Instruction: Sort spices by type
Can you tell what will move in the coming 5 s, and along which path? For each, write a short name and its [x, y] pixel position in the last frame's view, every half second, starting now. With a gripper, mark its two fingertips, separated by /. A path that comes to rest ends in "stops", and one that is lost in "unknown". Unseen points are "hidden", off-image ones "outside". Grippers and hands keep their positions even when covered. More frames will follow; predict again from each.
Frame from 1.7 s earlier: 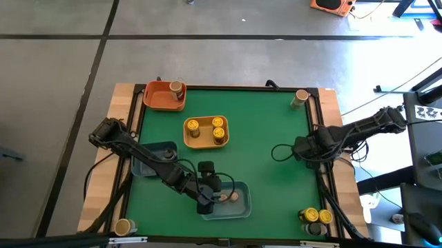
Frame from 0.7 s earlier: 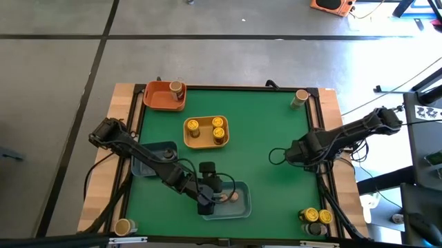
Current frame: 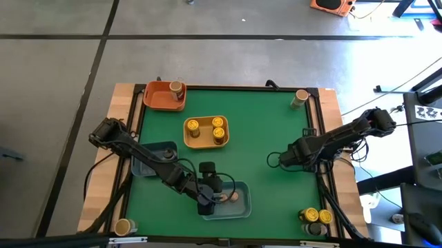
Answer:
yellow-lidded spice jar: hidden hidden [270, 149] [248, 150] [237, 153] [229, 151] [215, 137] [212, 129] stops
robot's left gripper: [222, 182]/[222, 197] [222, 183]/[222, 198] [218, 168]/[218, 183] [230, 158]/[230, 160] [229, 156]/[229, 156] [210, 158]/[210, 158] [190, 166]/[190, 166] [191, 166]/[191, 167] stops
robot's right gripper: [311, 155]/[311, 144] [304, 155]/[303, 145] [279, 151]/[280, 140] [256, 153]/[257, 143] [242, 157]/[243, 146] [230, 155]/[232, 144] [213, 137]/[215, 126] [211, 129]/[213, 120] [212, 127]/[214, 118] [209, 128]/[211, 119] [209, 130]/[211, 120]

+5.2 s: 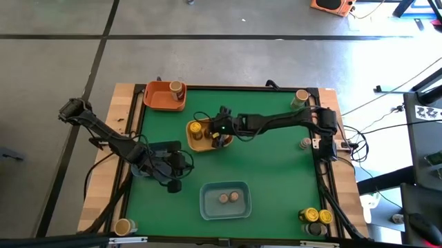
robot's left gripper: [194, 168]/[194, 168] [194, 168]/[194, 168] [194, 168]/[194, 168] [194, 168]/[194, 168] [191, 164]/[191, 165] [194, 161]/[194, 163] [207, 163]/[207, 172] [216, 174]/[215, 183] [224, 188]/[223, 197] stops
robot's right gripper: [210, 131]/[212, 122] [211, 132]/[212, 123] [210, 133]/[213, 120] [211, 136]/[213, 120] [227, 143]/[229, 127] [250, 155]/[251, 139] [277, 176]/[279, 161] [288, 202]/[290, 187] [307, 215]/[309, 199] [309, 221]/[313, 205] [308, 219]/[315, 204]

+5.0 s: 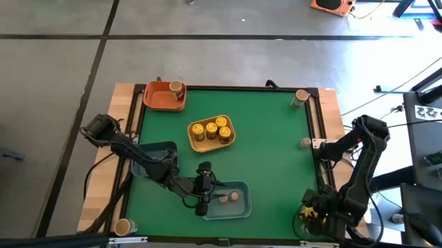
yellow-lidded spice jar: [308, 215] [308, 214] [299, 206] [281, 190] [251, 164] [225, 143] [213, 140] [208, 140] stops
robot's left gripper: [226, 186]/[225, 195] [226, 186]/[225, 195] [226, 186]/[225, 195] [214, 176]/[213, 185] [198, 164]/[199, 172] [192, 165]/[194, 172] stops
robot's right gripper: [308, 219]/[315, 204] [309, 218]/[315, 205] [305, 214]/[309, 204] [284, 195]/[286, 184] [255, 163]/[258, 151] [228, 148]/[229, 136] [219, 146]/[219, 135] [219, 145]/[220, 135] [218, 148]/[218, 137] [219, 150]/[219, 135] [229, 161]/[227, 144]

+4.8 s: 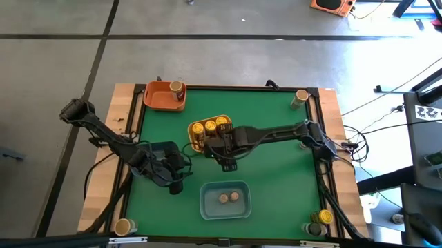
robot's left gripper: [192, 165]/[193, 173] [195, 168]/[196, 175] [208, 176]/[208, 184] [229, 193]/[229, 202] [241, 203]/[241, 213] stops
robot's right gripper: [224, 157]/[222, 140] [239, 174]/[235, 156] [263, 184]/[262, 166] [283, 207]/[281, 188] [306, 218]/[305, 198] [325, 240]/[324, 220] [325, 227]/[324, 208] [326, 224]/[326, 205] [323, 225]/[323, 207] [324, 221]/[323, 209] [317, 210]/[317, 199]

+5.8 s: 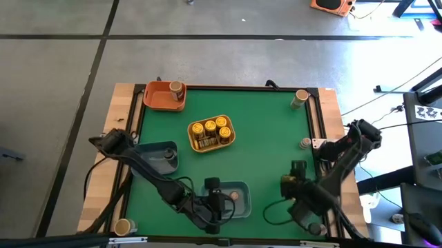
yellow-lidded spice jar: [289, 181] [271, 165] hidden hidden [244, 161] stops
robot's left gripper: [231, 201]/[231, 210] [221, 196]/[221, 205] [216, 187]/[217, 196] [216, 187]/[216, 195] [213, 183]/[214, 192] [207, 152]/[209, 160] [199, 140]/[200, 143] [196, 140]/[196, 140] [201, 146]/[201, 146] [193, 138]/[193, 138] [195, 136]/[195, 136]
robot's right gripper: [292, 186]/[291, 175] [274, 170]/[273, 159] [251, 164]/[250, 153] [246, 165]/[244, 154] [246, 165]/[244, 151] [257, 152]/[256, 137] [246, 135]/[249, 121] [241, 132]/[244, 119] [243, 135]/[245, 122] [243, 135]/[246, 121] [239, 132]/[241, 119]

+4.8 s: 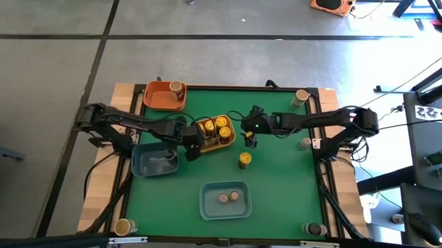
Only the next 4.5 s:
robot's left gripper: [193, 139]/[193, 139] [196, 135]/[196, 135] [200, 135]/[200, 135] [198, 136]/[198, 136] [199, 139]/[199, 140] [202, 140]/[202, 140] [195, 142]/[195, 142] [202, 142]/[202, 143] [196, 143]/[196, 143] [197, 144]/[197, 145]

